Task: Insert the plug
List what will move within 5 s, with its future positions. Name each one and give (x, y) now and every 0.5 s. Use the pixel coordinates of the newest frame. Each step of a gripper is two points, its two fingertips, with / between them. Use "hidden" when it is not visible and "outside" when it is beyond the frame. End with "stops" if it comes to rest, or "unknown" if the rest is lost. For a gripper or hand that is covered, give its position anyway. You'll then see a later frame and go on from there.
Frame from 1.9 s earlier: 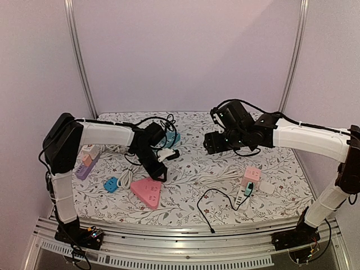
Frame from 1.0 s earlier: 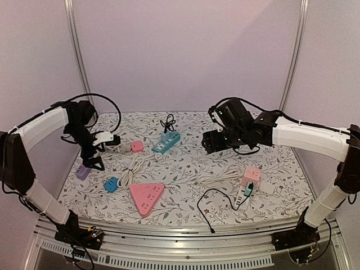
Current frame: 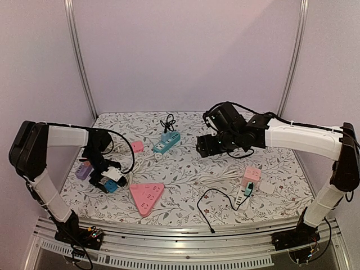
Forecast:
blue plug adapter: (111, 184) (111, 186) (104, 160) (108, 147) (128, 154) (148, 160) (176, 150) (197, 145) (200, 160) (199, 176) (197, 182)
pink triangular power strip: (146, 197) (146, 197) (146, 197) (146, 197) (146, 197) (146, 197) (147, 197) (154, 197) (168, 198) (181, 200) (181, 200)
robot's left gripper: (119, 178)/(106, 193) (116, 181)/(108, 192) (104, 155)/(103, 168) (108, 138)/(108, 151) (126, 141)/(126, 155) (130, 139)/(131, 158) (129, 172)/(126, 189) (137, 188)/(133, 197) (152, 194)/(151, 201) (163, 197)/(166, 209) (155, 200)/(155, 211)
robot's right gripper: (197, 149)/(215, 145) (196, 150)/(213, 147) (186, 140)/(203, 139) (145, 126)/(158, 129) (127, 137)/(138, 144) (131, 147)/(132, 148) (182, 137)/(184, 137) (195, 142)/(197, 141) (198, 155)/(201, 155) (197, 171)/(200, 172) (194, 183)/(197, 183)

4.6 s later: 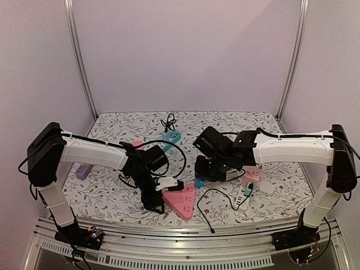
blue plug adapter: (200, 179) (196, 183) (192, 187) (189, 185) (186, 184) (187, 184) (188, 184) (191, 184) (194, 184) (196, 184) (199, 184)
pink triangular power strip: (182, 200) (181, 200) (181, 201) (181, 201) (181, 200) (182, 201) (183, 201) (186, 201) (190, 201) (191, 201) (193, 200)
robot's left gripper: (161, 200)/(163, 213) (154, 194)/(155, 203) (160, 192)/(161, 198) (161, 198)/(161, 203) (164, 206)/(164, 210) (163, 207)/(163, 211) (162, 204)/(163, 208) (163, 204)/(163, 208) (166, 197)/(168, 206) (174, 198)/(177, 204) (175, 199)/(178, 204)
robot's right gripper: (198, 175)/(201, 176) (192, 183)/(195, 184) (191, 181)/(194, 182) (191, 182)/(194, 182) (185, 179)/(188, 180) (184, 180)/(187, 181) (186, 180)/(189, 181) (191, 180)/(194, 180) (193, 180)/(196, 180) (195, 180)/(198, 180) (197, 184)/(201, 184)

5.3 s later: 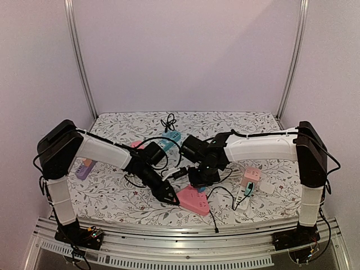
blue plug adapter: (200, 184) (200, 184) (200, 184) (197, 182) (195, 181) (191, 179) (185, 181) (179, 184) (179, 186) (182, 189) (183, 191)
pink triangular power strip: (193, 200) (193, 200) (193, 200) (192, 198) (191, 197) (188, 196) (182, 198) (176, 201) (179, 203) (184, 205) (187, 206)
robot's left gripper: (175, 199)/(178, 204) (175, 199)/(178, 204) (175, 199)/(178, 204) (176, 200)/(178, 205) (174, 203)/(176, 206) (171, 203)/(173, 205) (160, 184)/(162, 189) (143, 163)/(144, 168) (153, 183)/(154, 183) (164, 199)/(166, 199) (168, 198)/(170, 197)
robot's right gripper: (198, 184)/(201, 184) (194, 185)/(202, 184) (195, 180)/(201, 180) (195, 181)/(199, 180) (189, 179)/(192, 179) (185, 179)/(188, 178) (180, 181)/(183, 181) (173, 184)/(176, 183) (175, 189)/(177, 187) (173, 191)/(175, 189) (174, 196)/(176, 193)

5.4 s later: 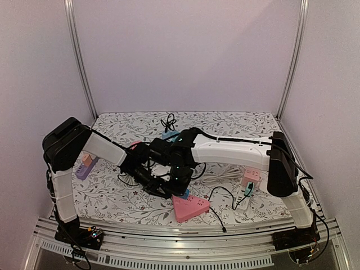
blue plug adapter: (183, 192) (184, 189) (184, 187) (184, 186) (184, 186) (184, 187) (183, 188) (181, 186) (175, 182) (186, 163) (224, 152)
pink triangular power strip: (188, 206) (189, 205) (188, 203) (188, 203) (188, 203) (187, 204) (185, 205) (182, 205) (173, 205) (169, 205) (169, 205)
robot's left gripper: (169, 197)/(171, 196) (170, 195)/(172, 195) (170, 193)/(172, 193) (171, 193)/(172, 193) (171, 193)/(172, 193) (171, 193)/(172, 193) (170, 193)/(172, 193) (169, 186)/(172, 186) (163, 178)/(166, 181) (155, 163)/(157, 167) (157, 152)/(159, 160)
robot's right gripper: (175, 194)/(177, 192) (178, 190)/(180, 188) (178, 187)/(180, 185) (177, 188)/(179, 186) (176, 188)/(178, 186) (176, 188)/(178, 186) (176, 189)/(179, 187) (174, 190)/(176, 188) (163, 186)/(166, 184) (170, 167)/(173, 166) (236, 142)/(239, 142)

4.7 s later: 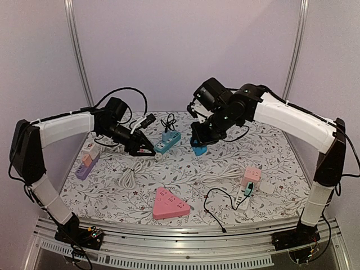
blue plug adapter: (199, 147) (247, 156) (225, 167) (190, 184) (177, 193) (182, 196) (183, 198) (183, 198) (185, 199) (187, 201) (188, 201)
pink triangular power strip: (169, 205) (169, 205) (169, 205) (169, 205) (171, 207) (176, 209) (177, 209) (177, 209) (177, 210) stops
robot's left gripper: (153, 148)/(155, 154) (162, 158)/(163, 167) (150, 190)/(150, 201) (148, 192)/(150, 198) (153, 190)/(156, 195) (161, 196)/(163, 201) (161, 195)/(163, 201) (161, 195)/(163, 201) (161, 195)/(163, 201) (158, 191)/(161, 196) (156, 189)/(159, 194)
robot's right gripper: (194, 144)/(197, 143) (257, 155)/(260, 154) (182, 169)/(185, 167) (167, 188)/(169, 186) (168, 192)/(170, 190) (173, 196)/(175, 194) (178, 196)/(181, 193) (177, 199)/(180, 197) (177, 198)/(180, 196) (180, 200)/(183, 197) (181, 200)/(184, 198)

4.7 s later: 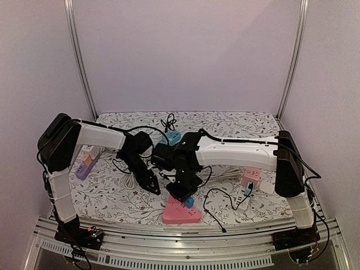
blue plug adapter: (188, 201) (189, 201) (188, 200) (186, 192) (181, 158) (167, 155) (170, 145) (170, 130) (166, 125) (162, 138) (154, 146)
robot's left gripper: (156, 189)/(159, 194) (156, 189)/(159, 194) (157, 191)/(160, 195) (155, 185)/(158, 190) (157, 155)/(156, 164) (161, 157)/(161, 162) (147, 142)/(150, 149) (113, 102)/(115, 133) (138, 132)/(132, 158) (145, 148)/(143, 157) (147, 150)/(146, 155)
robot's right gripper: (182, 200)/(184, 198) (183, 200)/(186, 198) (181, 202)/(184, 200) (183, 193)/(186, 191) (173, 150)/(177, 150) (159, 152)/(162, 152) (157, 146)/(160, 146) (172, 121)/(175, 123) (165, 124)/(166, 126) (152, 132)/(153, 133) (144, 147)/(146, 147)

